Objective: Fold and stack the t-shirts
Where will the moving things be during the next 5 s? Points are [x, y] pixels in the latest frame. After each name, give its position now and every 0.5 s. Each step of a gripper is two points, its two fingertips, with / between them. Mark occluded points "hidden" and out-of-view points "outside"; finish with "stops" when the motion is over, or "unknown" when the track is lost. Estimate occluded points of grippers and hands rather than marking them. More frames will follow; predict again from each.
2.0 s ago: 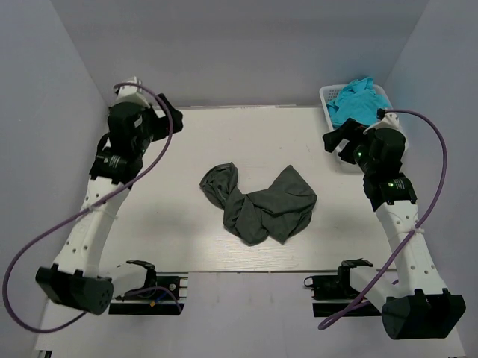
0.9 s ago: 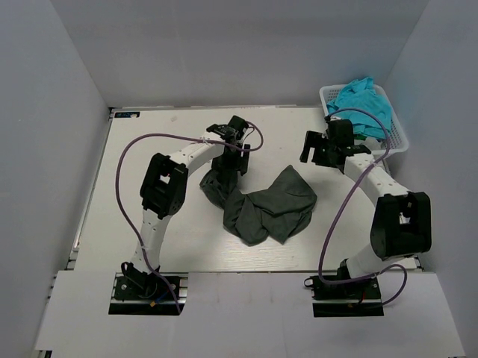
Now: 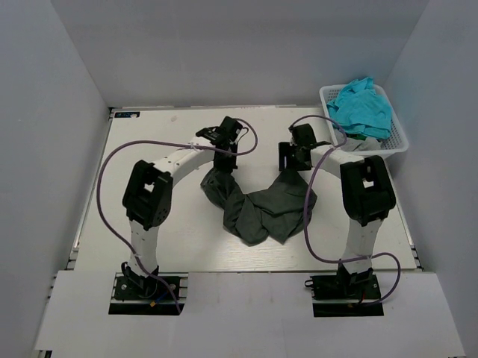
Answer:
dark green t-shirt: [261, 206] [264, 202] [253, 147] [233, 154] [245, 206] [249, 230] stops
robot's left gripper: [230, 172]/[230, 172] [217, 157]/[217, 157] [163, 120]/[163, 120] [99, 113]/[99, 113] [159, 117]/[159, 117] [187, 164]/[210, 162] [188, 203]/[211, 199] [193, 229]/[215, 223] [199, 221]/[218, 216] [199, 225]/[219, 221] [204, 221]/[217, 219]
robot's right gripper: [280, 169]/[297, 169] [294, 157]/[294, 157] [347, 111]/[347, 111] [397, 103]/[397, 103] [344, 127]/[344, 127] [313, 172]/[313, 172] [316, 172]/[316, 172] [319, 176]/[319, 176] stops

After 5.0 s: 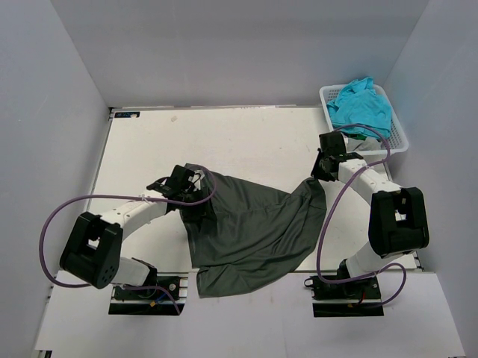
dark green t-shirt: [249, 230] [249, 230] [254, 209] [267, 162] [257, 151] [255, 189] [257, 201] [258, 212] [256, 214] [250, 204] [237, 180]
robot's left gripper: [204, 221]/[217, 219] [202, 223]/[202, 223] [189, 166]/[189, 166] [159, 117]/[159, 117] [83, 116]/[83, 116] [107, 95]/[107, 95] [177, 144]/[200, 137] [180, 146]/[203, 139] [200, 170]/[220, 164] [191, 158]/[211, 151] [169, 137]/[186, 127]
robot's right gripper: [317, 176]/[317, 176] [318, 176]/[318, 176] [334, 158]/[334, 158] [383, 104]/[383, 104] [442, 86]/[442, 86] [419, 65]/[419, 65] [307, 129]/[325, 130] [307, 128]/[330, 131] [303, 171]/[324, 176] [287, 157]/[307, 162] [270, 126]/[287, 128]

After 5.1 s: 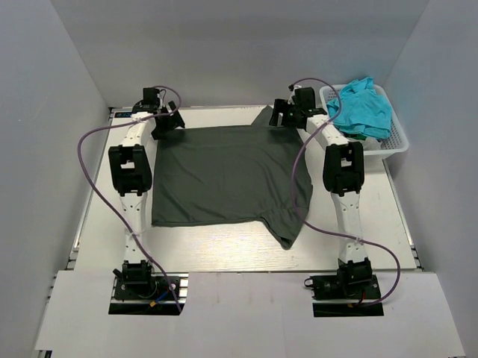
robot's left gripper: [167, 136]/[184, 127] [149, 155]/[169, 141] [147, 231]/[164, 213] [155, 226]/[155, 226] [154, 222]/[154, 222] [152, 220]/[152, 220] [153, 200]/[153, 200] [155, 181]/[155, 181] [149, 174]/[164, 158] [162, 173]/[178, 157] [166, 190]/[183, 175]
robot's right gripper: [270, 123]/[288, 124] [283, 141]/[304, 142] [286, 221]/[308, 225] [280, 233]/[300, 237] [293, 246]/[293, 246] [304, 244]/[304, 244] [296, 204]/[296, 204] [295, 166]/[295, 166] [286, 153]/[302, 151] [282, 172]/[302, 166] [293, 180]/[293, 180]

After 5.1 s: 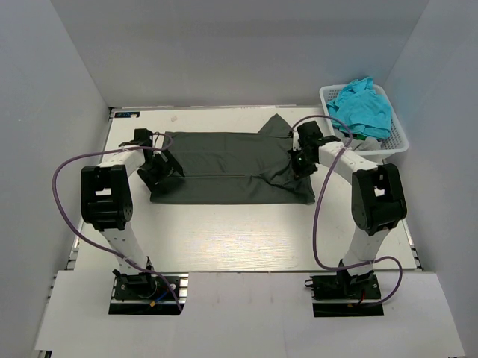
dark green t-shirt: [234, 167] [234, 167] [234, 167] [234, 167] [234, 167] [234, 167] [234, 168] [236, 173] [243, 186] [247, 197] [247, 196]
robot's left gripper: [167, 191]/[183, 176] [166, 191]/[183, 176] [166, 191]/[183, 176] [166, 191]/[183, 176] [166, 191]/[183, 176] [166, 191]/[183, 176] [166, 191]/[183, 176] [165, 201]/[183, 186] [158, 211]/[176, 195] [153, 173]/[171, 158] [155, 177]/[173, 162]
robot's right gripper: [296, 178]/[296, 178] [298, 171]/[312, 169] [276, 150]/[295, 151] [279, 163]/[288, 165] [278, 157]/[278, 157] [268, 151]/[281, 154] [273, 169]/[293, 174] [287, 183]/[306, 191] [297, 207]/[318, 215] [280, 179]/[299, 184] [268, 181]/[286, 187]

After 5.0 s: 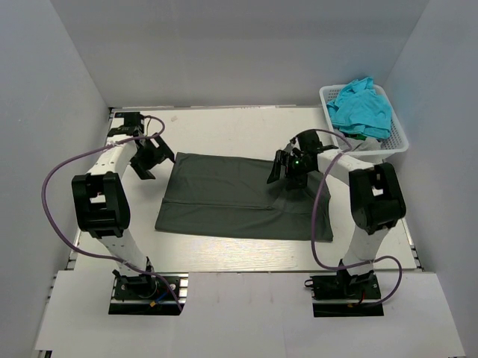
dark green t-shirt: [247, 197] [247, 195] [247, 195] [247, 195] [247, 195] [247, 195] [247, 194] [246, 200] [245, 207] stops
robot's left gripper: [155, 177]/[173, 162] [157, 166]/[175, 152] [169, 162]/[184, 154] [172, 159]/[184, 154] [171, 157]/[181, 153] [179, 155]/[179, 155] [176, 155]/[176, 155] [171, 159]/[171, 159] [164, 187]/[169, 184] [147, 189]/[169, 176] [168, 196]/[188, 184]
robot's right gripper: [268, 182]/[286, 187] [269, 161]/[288, 165] [284, 133]/[304, 138] [283, 140]/[302, 142] [282, 140]/[301, 142] [290, 140]/[292, 140] [293, 140]/[293, 140] [299, 153]/[299, 153] [304, 192]/[304, 192] [289, 205]/[310, 209] [270, 206]/[289, 206]

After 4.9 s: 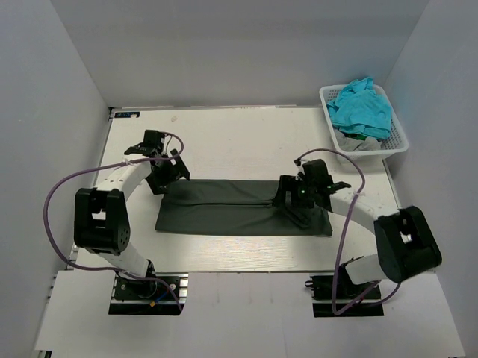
dark green t-shirt: [244, 208] [243, 211] [243, 211] [242, 210] [241, 204] [241, 183] [241, 183] [241, 183] [250, 181] [268, 178] [269, 178]
robot's left gripper: [168, 191]/[188, 179] [162, 203]/[182, 191] [160, 199]/[181, 187] [175, 194]/[194, 182] [172, 207]/[191, 194] [197, 223]/[221, 217] [190, 210]/[215, 207] [185, 210]/[210, 205] [190, 209]/[214, 205] [210, 216]/[232, 214] [229, 238]/[248, 242]
robot's right gripper: [273, 203]/[292, 204] [259, 220]/[274, 220] [268, 208]/[288, 207] [285, 219]/[306, 223] [283, 198]/[303, 205] [255, 138]/[271, 136] [252, 121]/[270, 117] [240, 198]/[257, 195] [248, 193]/[264, 193] [272, 191]/[290, 192] [287, 234]/[306, 242]

